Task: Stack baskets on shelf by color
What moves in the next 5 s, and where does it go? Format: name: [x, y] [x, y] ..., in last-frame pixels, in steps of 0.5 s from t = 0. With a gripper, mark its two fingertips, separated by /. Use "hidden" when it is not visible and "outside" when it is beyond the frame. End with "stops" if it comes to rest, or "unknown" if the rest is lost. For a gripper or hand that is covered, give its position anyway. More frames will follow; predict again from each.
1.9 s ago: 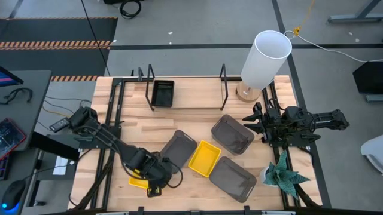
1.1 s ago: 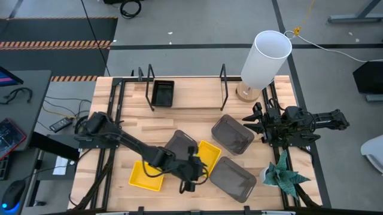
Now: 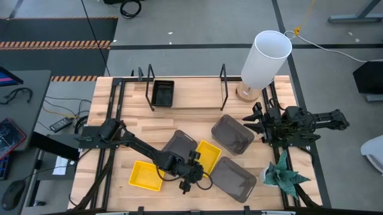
yellow basket: [205, 158] [205, 157] [187, 154] [168, 154] [148, 168] [148, 174] [146, 176] [145, 176] [145, 177] [146, 176] [147, 174]
robot's left gripper: [201, 169]/[199, 175] [202, 171]/[202, 171] [198, 167]/[198, 167] [171, 170]/[172, 170] [157, 182]/[157, 182] [160, 181]/[160, 181] [158, 183]/[159, 183] [155, 182]/[157, 183] [157, 185]/[162, 189] [156, 187]/[162, 191] [155, 193]/[155, 193]

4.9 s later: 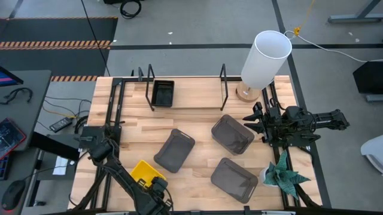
yellow basket: [147, 176] [149, 163] [151, 150] [172, 130] [189, 112] [190, 96] [187, 92] [186, 92] [182, 92] stops
yellow basket: [147, 176] [149, 163] [151, 150] [172, 131] [189, 112] [190, 96] [187, 93] [186, 93] [182, 93] stops
robot's left gripper: [155, 192]/[156, 193] [150, 190]/[150, 191] [156, 168]/[156, 169] [173, 145]/[173, 146] [182, 125]/[182, 126] [187, 107]/[187, 108] [184, 104]/[184, 106] [182, 103]/[183, 105] [177, 103]/[177, 105] [177, 103]/[178, 107] [181, 98]/[182, 105]

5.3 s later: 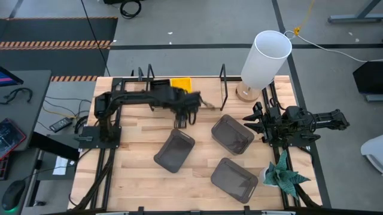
gray translucent basket: [234, 180] [234, 180] [234, 180] [234, 180] [230, 182] [224, 184] [218, 186] [208, 180] [197, 171] [182, 158] [172, 149]
robot's left gripper: [185, 110]/[185, 116] [187, 138]/[186, 144] [216, 153]/[216, 159] [216, 161]/[216, 170] [215, 166]/[217, 175] [215, 165]/[216, 173] [211, 168]/[211, 168] [212, 167]/[212, 167] [202, 158]/[202, 158] [186, 135]/[186, 135] [182, 124]/[182, 124]

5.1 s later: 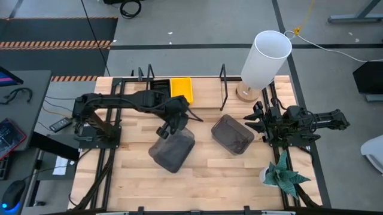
gray translucent basket: [175, 150] [173, 154] [170, 156] stops
gray translucent basket: [171, 148] [170, 154] stops
gray translucent basket: [233, 134] [233, 134] [233, 134] [233, 134] [233, 134] [233, 135] [232, 136] [222, 148] [213, 153] [205, 151] [187, 151]
robot's left gripper: [182, 125]/[182, 125] [182, 132]/[182, 132] [180, 138]/[179, 139] [200, 130]/[199, 136] [210, 128]/[211, 134] [213, 126]/[216, 133] [212, 126]/[215, 132] [211, 132]/[211, 133] [212, 130]/[212, 131] [206, 127]/[206, 127] [189, 126]/[189, 126]

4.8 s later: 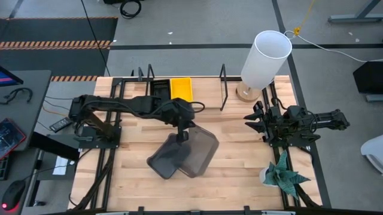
gray translucent basket: [196, 151] [173, 151] [167, 153] [166, 154] [168, 157] [168, 157] [168, 157] [168, 157] [168, 157] [168, 157] [165, 155]
robot's left gripper: [195, 126]/[195, 126] [179, 127]/[179, 127] [175, 128]/[175, 128] [175, 129]/[175, 129] [174, 133]/[174, 133] [174, 128]/[174, 135] [171, 155]/[169, 163] [165, 166]/[162, 178] [161, 168]/[159, 177] [159, 171]/[155, 182] [159, 174]/[158, 174]

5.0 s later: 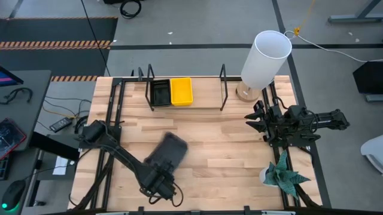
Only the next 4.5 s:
gray translucent basket: [166, 156] [184, 144] [202, 123] [207, 107] [208, 94] [206, 91] stops
gray translucent basket: [165, 155] [184, 144] [201, 122] [207, 107] [207, 94] [205, 90] stops
gray translucent basket: [165, 155] [184, 143] [201, 122] [207, 106] [207, 93] [205, 90] stops
robot's left gripper: [159, 174]/[158, 174] [181, 162]/[180, 162] [201, 140]/[201, 140] [208, 125]/[208, 126] [209, 112]/[209, 112] [209, 107]/[209, 108] [207, 104]/[208, 108] [207, 101]/[208, 106] [208, 97]/[208, 102] [207, 103]/[207, 108]

